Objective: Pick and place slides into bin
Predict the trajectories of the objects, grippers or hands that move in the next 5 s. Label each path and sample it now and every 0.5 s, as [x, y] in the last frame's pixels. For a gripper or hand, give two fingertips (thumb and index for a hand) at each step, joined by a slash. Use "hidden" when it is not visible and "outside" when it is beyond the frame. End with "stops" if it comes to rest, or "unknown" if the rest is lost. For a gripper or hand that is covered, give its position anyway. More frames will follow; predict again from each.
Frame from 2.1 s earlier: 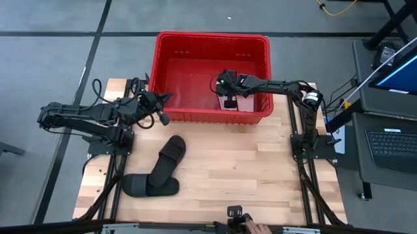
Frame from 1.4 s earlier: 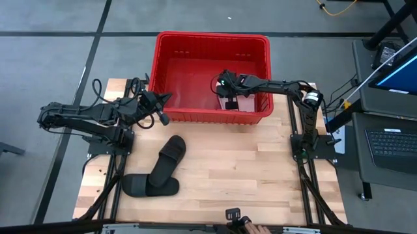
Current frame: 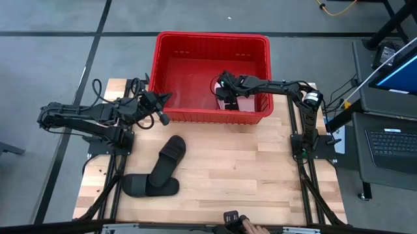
robot's left gripper: [173, 93]/[173, 93] [173, 93]/[173, 93] [175, 96]/[175, 96] [175, 96]/[175, 96] [176, 103]/[176, 103] [173, 136]/[173, 136] [165, 154]/[165, 154] [162, 157]/[162, 157] [165, 160]/[165, 161] [169, 164]/[169, 164] [171, 157]/[171, 162]
robot's right gripper: [224, 99]/[224, 94] [222, 101]/[221, 92] [221, 95]/[221, 86] [222, 85]/[222, 82] [222, 84]/[222, 84] [214, 115]/[214, 115] [208, 139]/[208, 138] [209, 144]/[209, 144] [224, 137]/[224, 137] [231, 142]/[231, 142] [231, 144]/[231, 144]

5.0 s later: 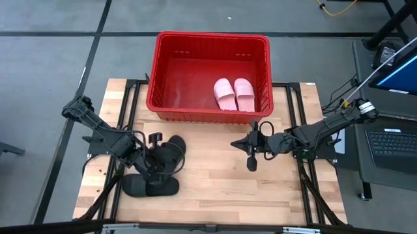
black slide: [167, 161] [167, 161] [167, 161] [167, 161] [167, 161] [167, 161] [167, 161] [177, 162] [190, 154] [193, 134] [194, 111]
robot's left gripper: [171, 157]/[171, 162] [167, 153]/[167, 162] [172, 155]/[171, 164] [168, 153]/[167, 161] [171, 148]/[171, 156] [172, 148]/[171, 155] [172, 153]/[172, 154] [181, 154]/[181, 154] [194, 141]/[194, 142] [194, 116]/[194, 117] [193, 97]/[193, 97]
robot's right gripper: [231, 144]/[231, 144] [231, 144]/[231, 144] [231, 144]/[231, 144] [231, 144]/[231, 144] [231, 142]/[231, 142] [231, 142]/[231, 142] [231, 142]/[231, 142] [234, 143]/[234, 143] [233, 143]/[233, 143] [230, 136]/[230, 136] [230, 123]/[230, 122]

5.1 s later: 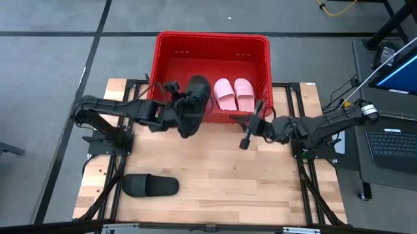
black slide: [194, 106] [192, 84] [191, 67] [195, 67] [199, 72] [200, 79] [201, 86] [201, 88] stops
hand on the left: outside outside outside [157, 231]/[154, 223] [171, 220]/[169, 209] [173, 225]/[171, 217] [175, 231]/[172, 223] [175, 232]/[172, 225] [177, 231]/[174, 224] stops
robot's left gripper: [192, 92]/[192, 92] [189, 70]/[189, 70] [188, 53]/[188, 54] [194, 53]/[194, 53] [199, 59]/[199, 59] [198, 63]/[198, 63] [200, 73]/[200, 73] [199, 74]/[199, 74] [200, 78]/[200, 78] [200, 81]/[200, 81] [201, 83]/[201, 83]
robot's right gripper: [230, 117]/[230, 116] [230, 94]/[230, 94] [233, 85]/[233, 85] [235, 80]/[235, 80] stops

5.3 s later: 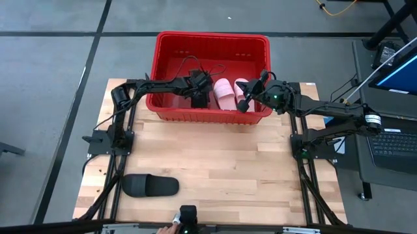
hand on the left: [179, 230]/[176, 222] [180, 230]/[177, 223] [179, 230]/[175, 223] [178, 229]/[175, 222] [177, 231]/[173, 223] [177, 231]/[173, 223] [177, 231]/[173, 224] [171, 233]/[167, 227] outside outside outside
robot's left gripper: [201, 86]/[201, 87] [201, 89]/[201, 89] [200, 90]/[200, 91] [201, 90]/[201, 93] [199, 91]/[199, 96] [200, 91]/[200, 97] [203, 90]/[202, 96] [202, 85]/[201, 91] [196, 77]/[197, 81] [195, 97]/[195, 97] [196, 120]/[196, 120]
robot's right gripper: [236, 83]/[237, 82] [236, 83]/[237, 82] [236, 83]/[237, 82] [236, 83]/[236, 83] [235, 84]/[235, 84] [234, 85]/[235, 85] [234, 85]/[235, 85] [234, 85]/[235, 85] [231, 90]/[231, 89] [230, 105]/[230, 104] [232, 137]/[232, 137]

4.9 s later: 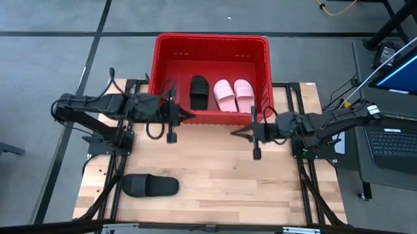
robot's left gripper: [196, 115]/[196, 115] [200, 147]/[200, 147] [190, 165]/[190, 165] [168, 182]/[168, 182] [163, 197]/[163, 197] [162, 196]/[162, 196] [161, 199]/[161, 199] [157, 199]/[163, 203] [158, 203]/[164, 207] [162, 199]/[165, 202] [152, 186]/[155, 188]
robot's right gripper: [231, 133]/[231, 132] [236, 151]/[236, 150] [236, 152]/[236, 152] [236, 152]/[236, 151] [234, 143]/[234, 142] [233, 138]/[233, 137] stops

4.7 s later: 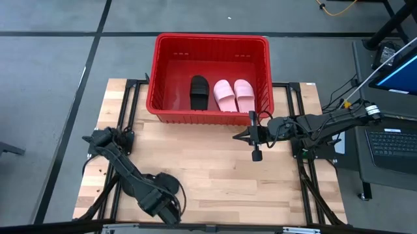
black slide: [150, 186] [150, 186] [150, 186] [150, 186] [150, 186] [150, 186] [150, 186] [149, 185] [153, 185] [173, 185] [194, 177]
robot's left gripper: [154, 195]/[156, 197] [153, 183]/[157, 186] [147, 182]/[155, 187] [143, 189]/[152, 193] [140, 186]/[148, 189] [140, 185]/[148, 187] [142, 184]/[146, 185] [141, 184]/[143, 184] [145, 182]/[145, 182] [165, 178]/[165, 179] [189, 165]/[189, 165]

